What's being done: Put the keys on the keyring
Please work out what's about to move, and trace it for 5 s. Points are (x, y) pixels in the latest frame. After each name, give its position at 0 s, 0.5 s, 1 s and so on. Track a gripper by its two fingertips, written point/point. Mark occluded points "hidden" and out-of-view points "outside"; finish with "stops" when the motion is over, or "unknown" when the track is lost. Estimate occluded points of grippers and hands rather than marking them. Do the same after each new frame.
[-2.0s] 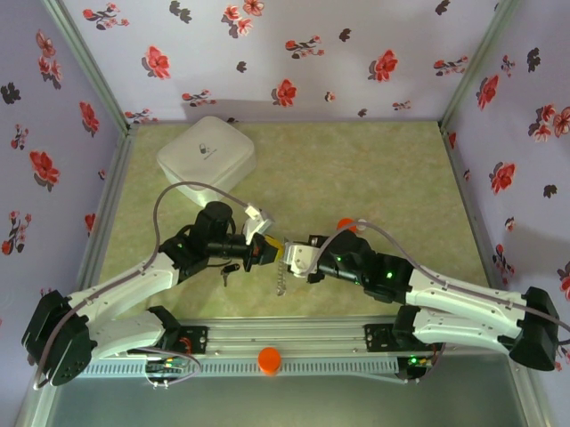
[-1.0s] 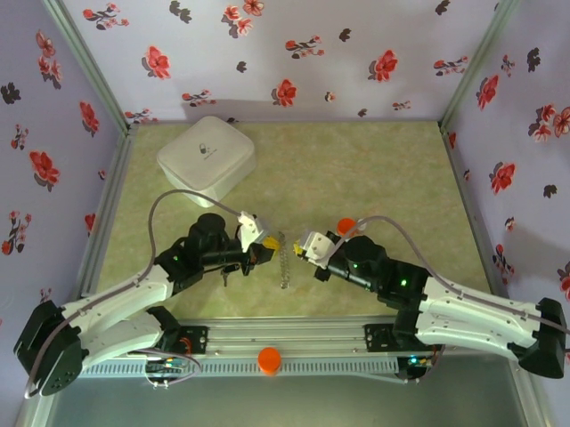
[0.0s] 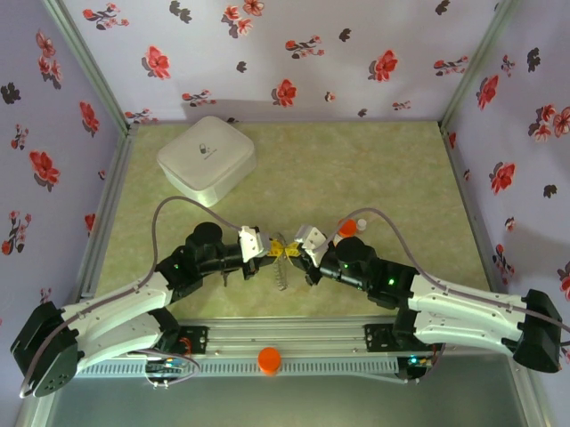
large metal keyring with small rings: (281, 262) (282, 260) (281, 260) (283, 264) (287, 268) stops
key with red tag: (286, 252) (287, 250) (287, 251) (287, 255) (290, 259) (290, 265) (289, 268) (288, 270) (289, 269) stops
robot's left gripper: (284, 250)/(284, 250) (283, 248)/(283, 248) (284, 247)/(284, 247) (283, 251)/(283, 251) (287, 256)/(287, 256) (288, 262)/(288, 262) (285, 254)/(286, 266) (284, 261)/(285, 267) (286, 263)/(286, 263) stops
robot's right gripper: (288, 249)/(288, 249) (291, 245)/(291, 245) (292, 245)/(296, 240) (297, 251)/(306, 237) (294, 262)/(297, 252) (291, 263)/(292, 259) (290, 262)/(290, 262) (288, 261)/(288, 261) (294, 263)/(295, 255) (293, 261)/(293, 260) (292, 262)/(292, 262)

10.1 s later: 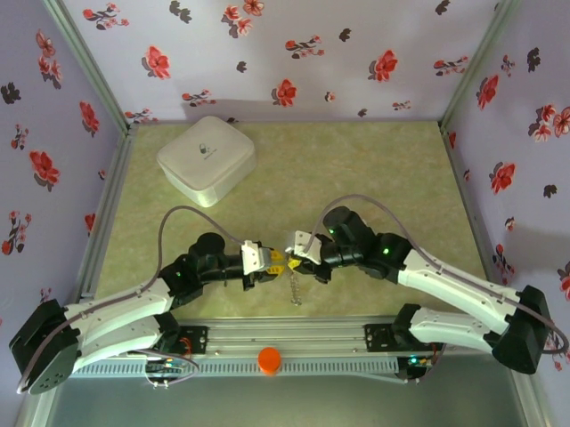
large metal keyring with small rings: (293, 275) (281, 278) (285, 275) (287, 274) stops
robot's right gripper: (291, 264)/(291, 264) (287, 267)/(287, 264) (291, 265)/(293, 256) (290, 262)/(291, 258) (291, 263)/(291, 263) (292, 267)/(293, 259) (298, 268)/(300, 257) (297, 264)/(299, 255) (299, 261)/(299, 261) (297, 264)/(299, 258) (294, 261)/(294, 259)

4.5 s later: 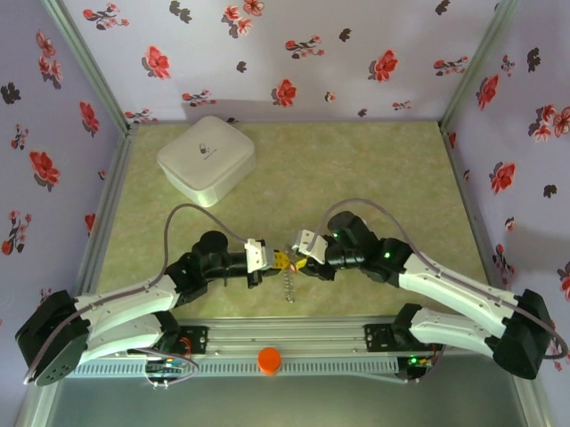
robot's right gripper: (298, 264)/(299, 258) (294, 261)/(294, 259) (297, 261)/(297, 261) (296, 265)/(296, 265) (301, 266)/(303, 256) (296, 264)/(297, 258) (297, 265)/(297, 265) (293, 270)/(293, 270) (297, 270)/(297, 265) (296, 273)/(297, 266) (293, 276)/(295, 266)

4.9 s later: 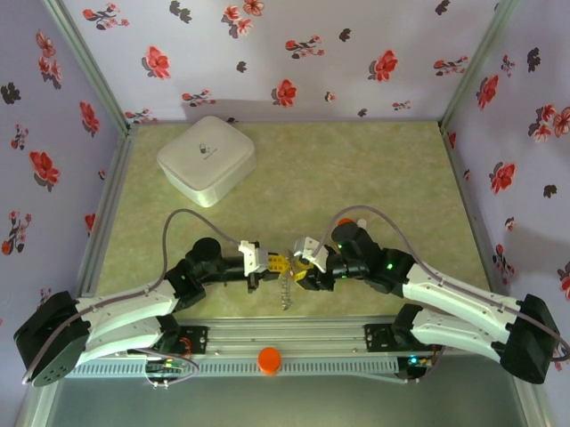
large metal keyring with small rings: (287, 280) (288, 279) (289, 278) (287, 279) (288, 279) (280, 278) (285, 282) (285, 284) (284, 284) (294, 281) (270, 263)
robot's left gripper: (290, 266)/(290, 266) (289, 265)/(289, 265) (289, 266)/(289, 266) (288, 267)/(288, 267) (288, 268)/(288, 268) (289, 269)/(289, 269) (288, 272)/(288, 272) (288, 270)/(288, 270) (288, 274)/(288, 274) (284, 259)/(286, 274) (234, 212)/(258, 230)
robot's right gripper: (294, 277)/(296, 267) (291, 268)/(291, 268) (294, 268)/(294, 267) (292, 271)/(292, 271) (292, 271)/(292, 270) (290, 274)/(290, 274) (295, 276)/(295, 276) (293, 277)/(293, 277) (293, 277)/(293, 276) (299, 270)/(299, 270) (283, 249)/(283, 249)

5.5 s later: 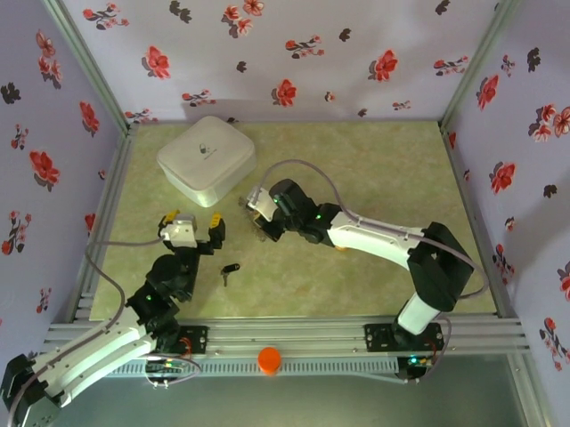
large metal keyring with small rings: (254, 219) (270, 229) (275, 233) (277, 234) (277, 233) (277, 232) (277, 231) (279, 229) (281, 232) (284, 240) (286, 245)
robot's left gripper: (180, 211)/(215, 212) (185, 213)/(220, 213) (193, 212)/(226, 213) (195, 213)/(228, 214) (200, 217)/(232, 217) (201, 216)/(233, 216) (203, 216)/(234, 215) (203, 216)/(234, 215) (205, 215)/(236, 214) (208, 216)/(239, 216) (209, 216)/(240, 216)
robot's right gripper: (259, 216)/(259, 216) (301, 226)/(301, 226) (307, 238)/(307, 238) (303, 246)/(307, 235) (292, 268)/(291, 258) (287, 262)/(287, 254) (286, 256)/(286, 253) (286, 250)/(286, 250) (294, 246)/(294, 246) (298, 261)/(299, 261) (298, 266)/(300, 264)

